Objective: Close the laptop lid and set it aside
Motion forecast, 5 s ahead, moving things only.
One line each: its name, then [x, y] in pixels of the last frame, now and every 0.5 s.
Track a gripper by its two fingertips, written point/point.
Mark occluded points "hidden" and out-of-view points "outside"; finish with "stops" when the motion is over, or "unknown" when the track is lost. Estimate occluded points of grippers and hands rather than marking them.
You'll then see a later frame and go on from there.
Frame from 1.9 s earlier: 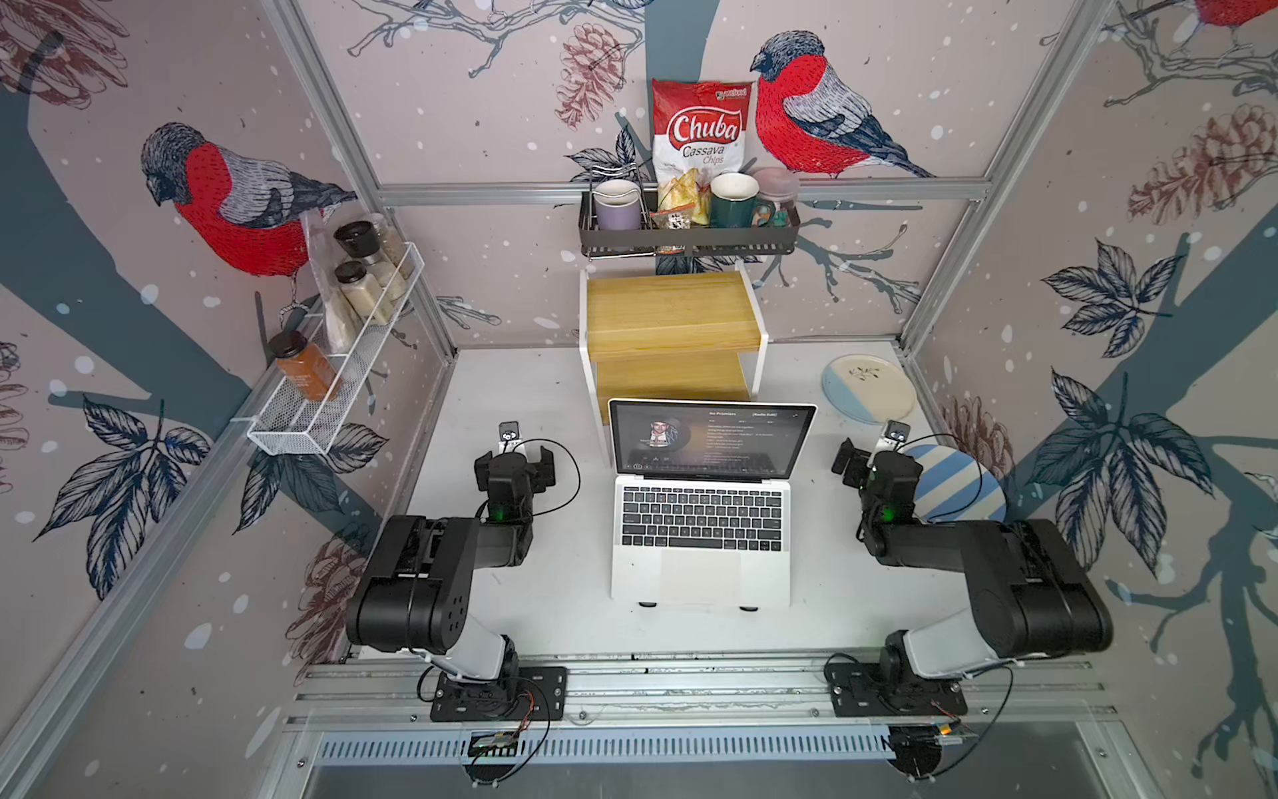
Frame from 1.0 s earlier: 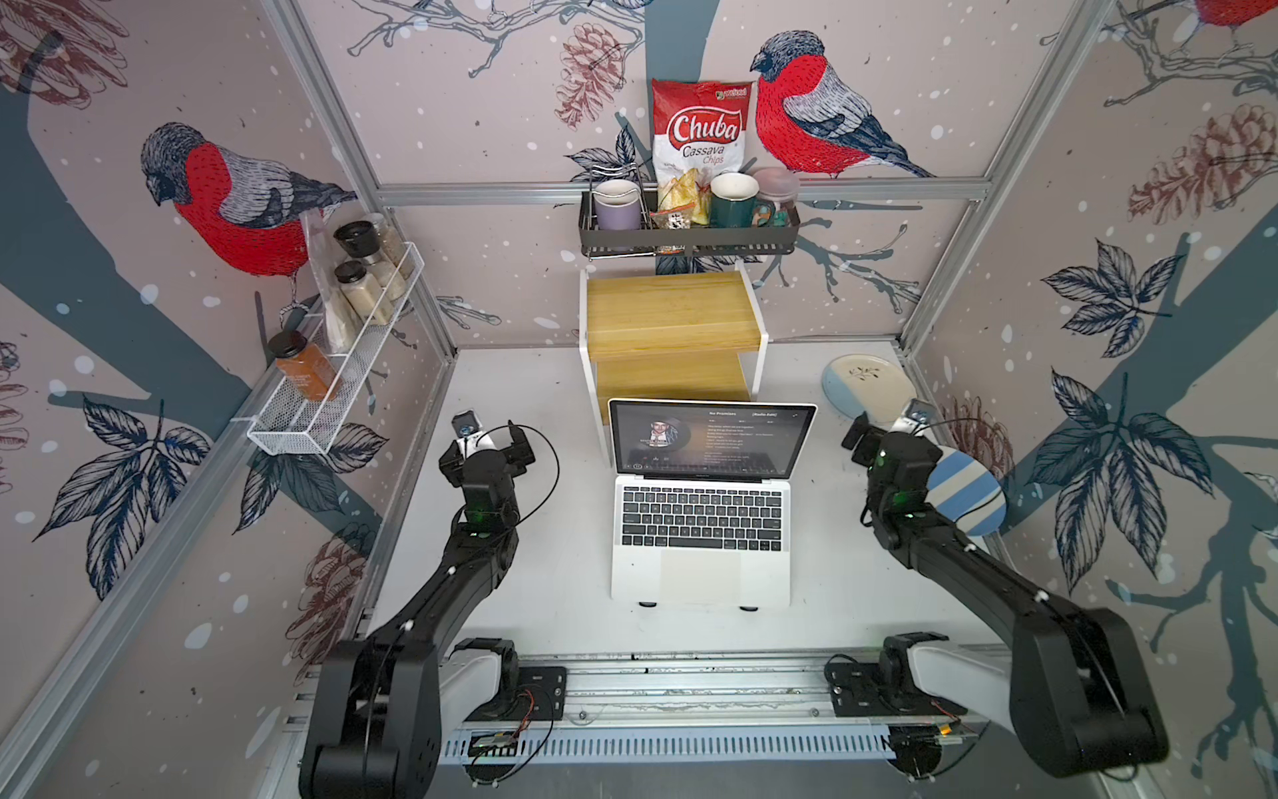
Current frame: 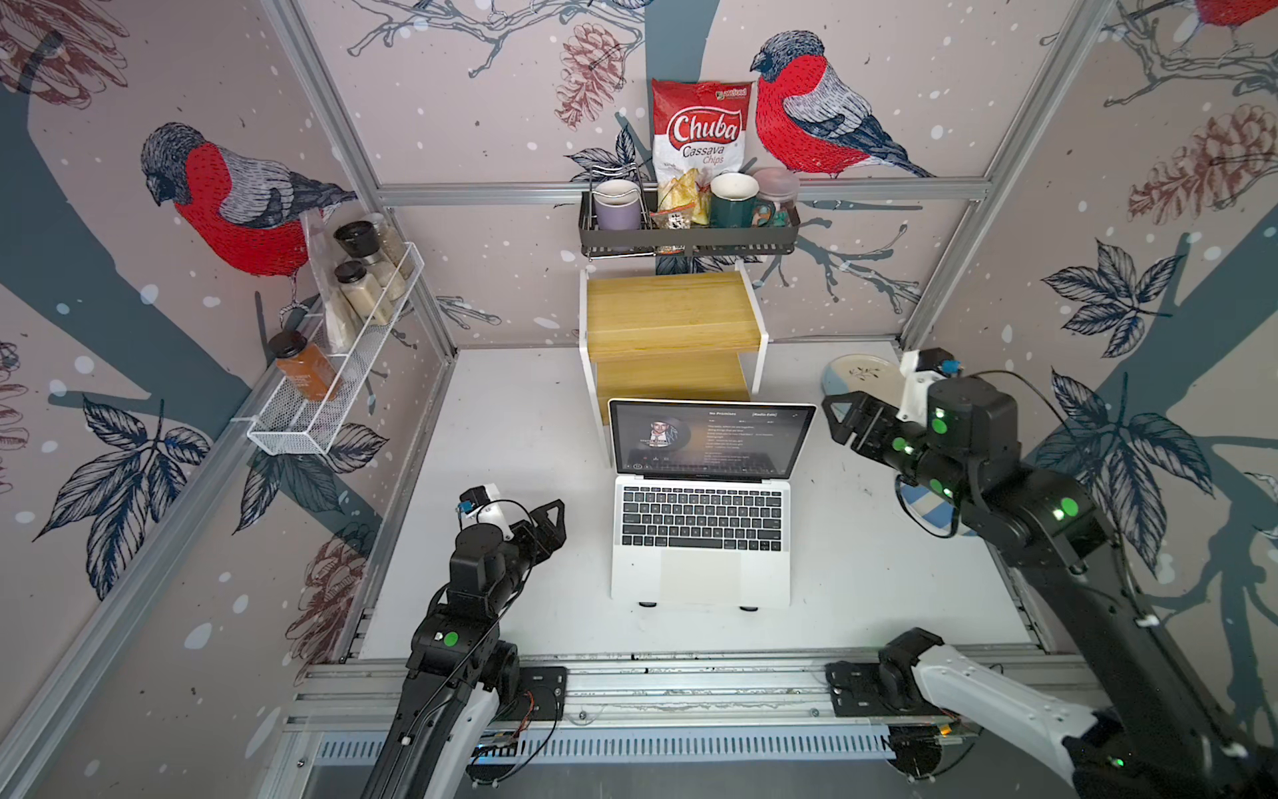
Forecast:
silver laptop: [705, 499] [705, 499] [705, 499] [705, 501] [703, 535] stops
robot's left gripper: [527, 522]/[561, 503] [556, 531]/[593, 520] [575, 545]/[613, 541] [582, 548]/[618, 544] [573, 553]/[611, 543] [556, 551]/[594, 534] [508, 558]/[551, 534] [565, 538]/[608, 528] [588, 530]/[629, 521] [606, 531]/[643, 522] [617, 534]/[651, 523]
robot's right gripper: [825, 402]/[863, 419] [742, 364]/[763, 364] [699, 376]/[718, 374] [692, 395]/[712, 392] [688, 443]/[708, 439] [693, 508]/[714, 506] [691, 533]/[712, 531] [739, 501]/[781, 507] [765, 514]/[794, 530] [758, 525]/[778, 534] [752, 533]/[767, 539]

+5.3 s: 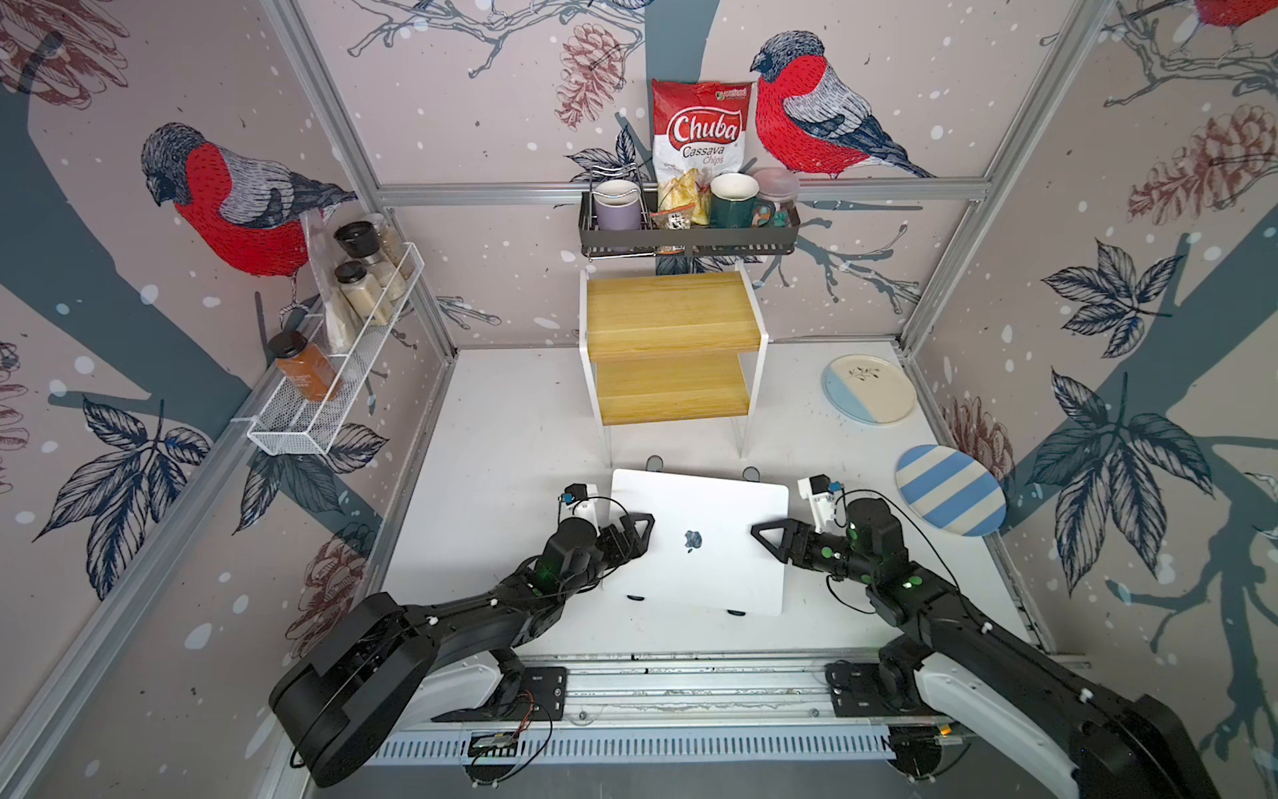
silver laptop: [695, 541] [693, 543] [681, 557] [681, 556] [685, 539] [706, 505] [739, 448] [754, 370] [743, 314] [718, 288] [706, 299]
robot's left gripper: [619, 532]/[653, 520] [617, 532]/[650, 519] [602, 540]/[637, 525] [587, 524]/[621, 510] [524, 531]/[562, 511] [487, 535]/[529, 512] [517, 517]/[561, 502] [561, 493]/[604, 488] [554, 490]/[597, 485] [541, 494]/[585, 486] [533, 495]/[577, 487]
robot's right gripper: [751, 531]/[765, 536] [748, 530]/[756, 533] [739, 530]/[743, 532] [737, 528]/[739, 529] [751, 507]/[753, 510] [789, 493]/[788, 496] [838, 454]/[834, 458] [850, 384]/[846, 389] [807, 336]/[805, 342] [764, 311]/[764, 318] [747, 314]/[746, 321]

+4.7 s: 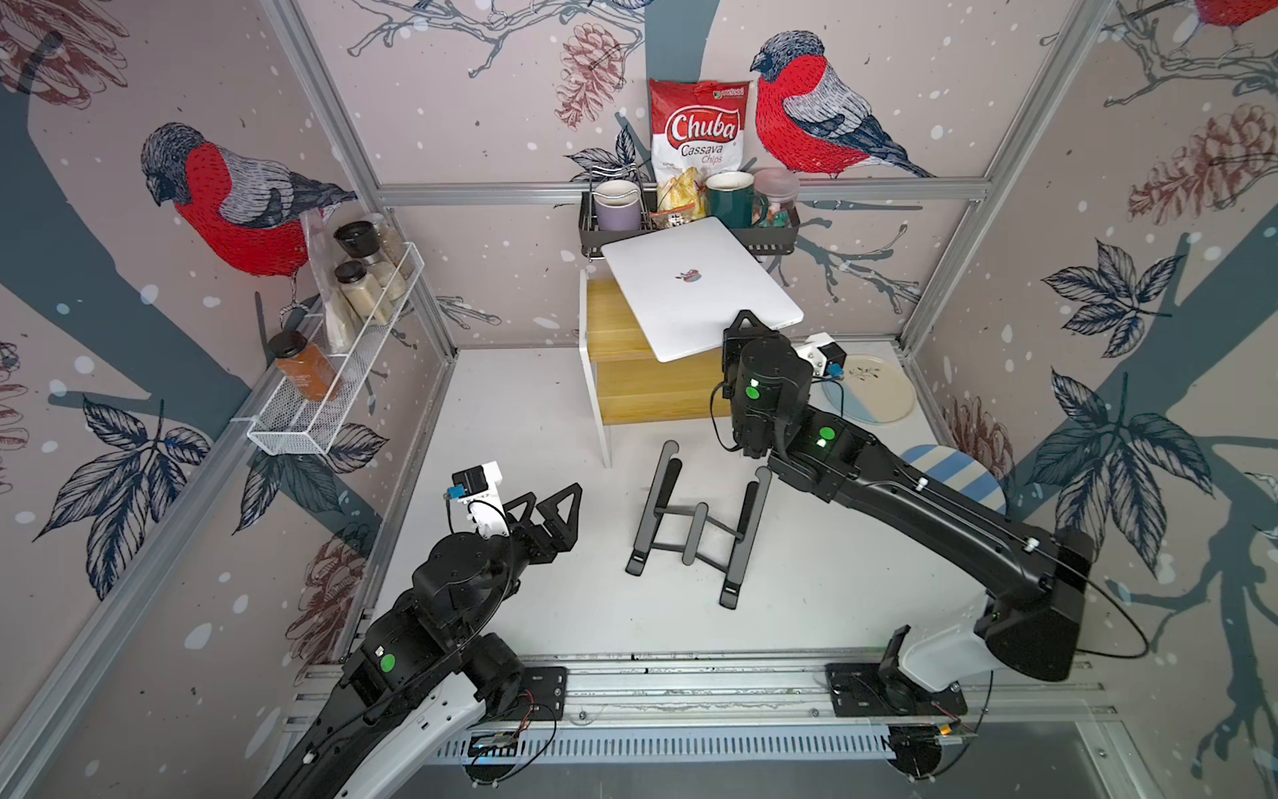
silver laptop: [699, 286] [710, 307] [706, 320] [694, 327] [687, 336] [683, 336] [680, 328] stops
robot's left gripper: [536, 495]/[579, 487] [533, 495]/[577, 487] [530, 495]/[573, 486] [527, 497]/[570, 487] [523, 501]/[566, 490] [524, 503]/[567, 491] [523, 503]/[566, 490] [522, 501]/[567, 488] [522, 499]/[568, 485] [510, 499]/[558, 484] [500, 492]/[554, 477]
robot's right gripper: [746, 312]/[746, 319] [757, 321]/[756, 328] [745, 346]/[745, 353] [730, 351]/[730, 357] [715, 358]/[713, 380] [706, 354]/[704, 382] [696, 340]/[695, 370] [705, 338]/[707, 372] [700, 336]/[708, 379] [735, 356]/[751, 402] [798, 407]/[820, 447]

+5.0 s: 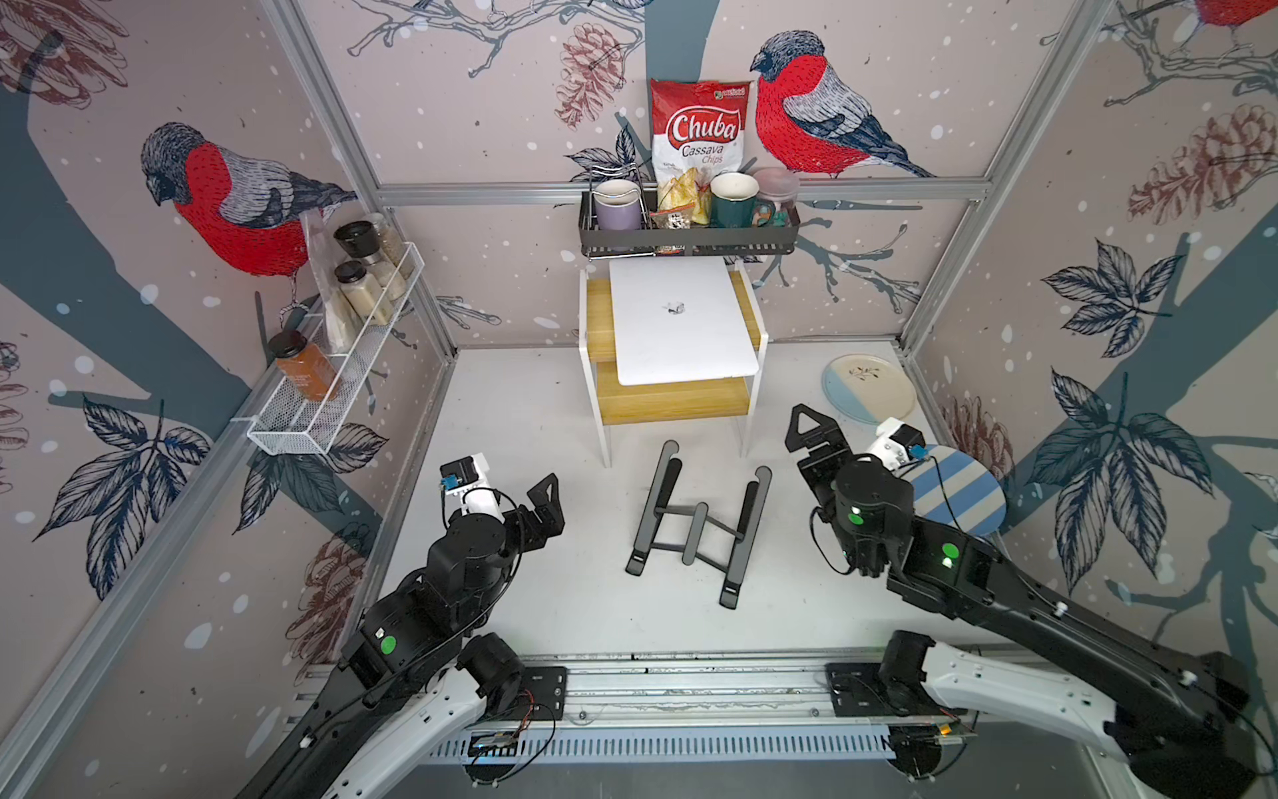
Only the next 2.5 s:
robot's left gripper: [500, 492]/[554, 477] [490, 474]/[551, 462] [448, 482]/[503, 461] [456, 485]/[506, 472] [483, 462]/[531, 454] [488, 456]/[536, 449]
robot's right gripper: [798, 408]/[820, 447] [855, 445]/[907, 472] [882, 437]/[938, 465] [861, 450]/[913, 471] [851, 442]/[903, 456] [848, 445]/[898, 459]

